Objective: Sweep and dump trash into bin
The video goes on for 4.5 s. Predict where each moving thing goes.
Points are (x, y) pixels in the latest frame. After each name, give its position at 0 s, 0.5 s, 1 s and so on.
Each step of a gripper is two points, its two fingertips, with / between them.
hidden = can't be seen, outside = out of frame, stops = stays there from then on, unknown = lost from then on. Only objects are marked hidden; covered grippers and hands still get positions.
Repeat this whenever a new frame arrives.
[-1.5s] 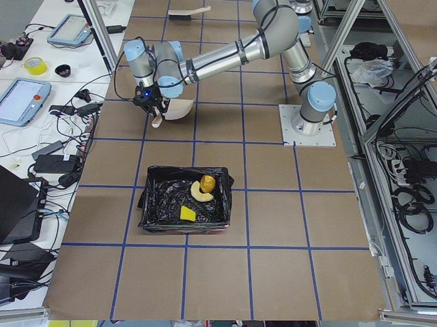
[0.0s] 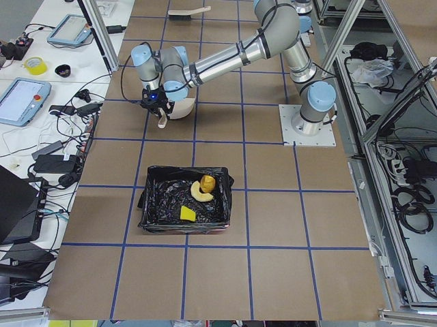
robot's left gripper: (169, 120)/(162, 120) (170, 120)/(163, 120) (169, 118)/(158, 119) (167, 115)/(148, 115) (165, 108)/(145, 105) (164, 92)/(145, 85) (166, 70)/(153, 58) (181, 57)/(174, 43) (200, 52)/(199, 37) (221, 51)/(222, 37)

